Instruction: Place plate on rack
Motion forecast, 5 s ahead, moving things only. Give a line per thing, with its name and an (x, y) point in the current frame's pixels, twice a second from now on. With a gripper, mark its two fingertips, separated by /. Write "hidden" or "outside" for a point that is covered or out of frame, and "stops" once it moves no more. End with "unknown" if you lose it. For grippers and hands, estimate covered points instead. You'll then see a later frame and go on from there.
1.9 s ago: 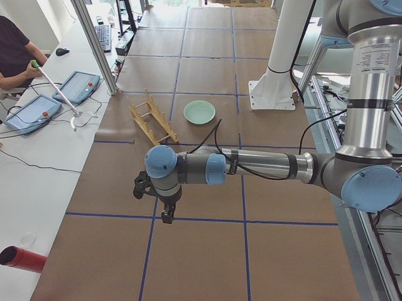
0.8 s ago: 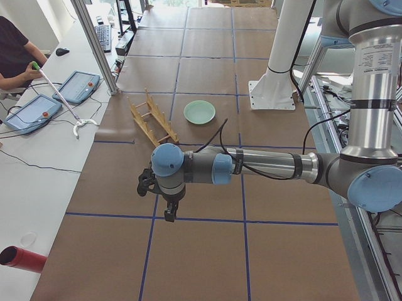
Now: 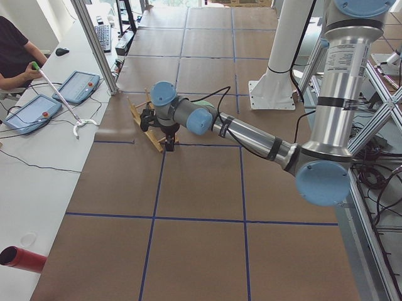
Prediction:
pale green plate: (199, 112) (199, 112) (199, 112) (199, 112) (199, 112) (200, 113) (194, 103) (175, 93) (153, 85) (135, 80) (135, 83)
robot's left gripper: (174, 125)/(174, 109) (186, 106)/(185, 95) (193, 106)/(192, 96) (198, 108)/(198, 100) (200, 107)/(200, 101) (202, 106)/(202, 104) (195, 94)/(195, 94) (170, 66)/(170, 66) (147, 57)/(147, 56) (132, 62)/(132, 62) (128, 68)/(128, 68)

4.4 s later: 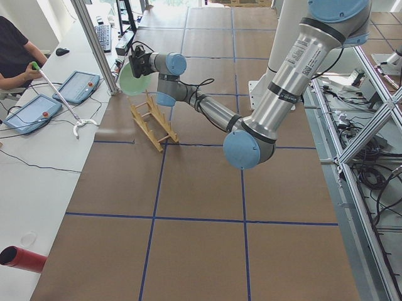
pale green plate: (135, 79) (135, 83) (136, 86) (136, 90) (137, 93) (139, 95) stops
robot's left gripper: (134, 61)/(134, 60) (128, 67)/(128, 67) (132, 71)/(132, 71) (135, 73)/(135, 72) (137, 76)/(137, 76) (138, 80)/(138, 80) (140, 83)/(139, 78) (139, 86)/(136, 68) (136, 118)/(136, 101) (134, 186)/(142, 168) (167, 214)/(171, 192)

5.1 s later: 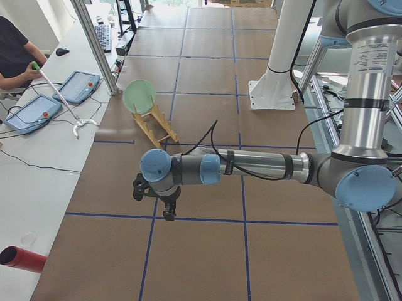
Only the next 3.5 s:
robot's left gripper: (171, 215)/(175, 191) (183, 219)/(186, 196) (181, 220)/(184, 196) (180, 220)/(183, 197) (175, 217)/(178, 193) (172, 216)/(176, 193) (170, 221)/(175, 197) (170, 222)/(174, 199)

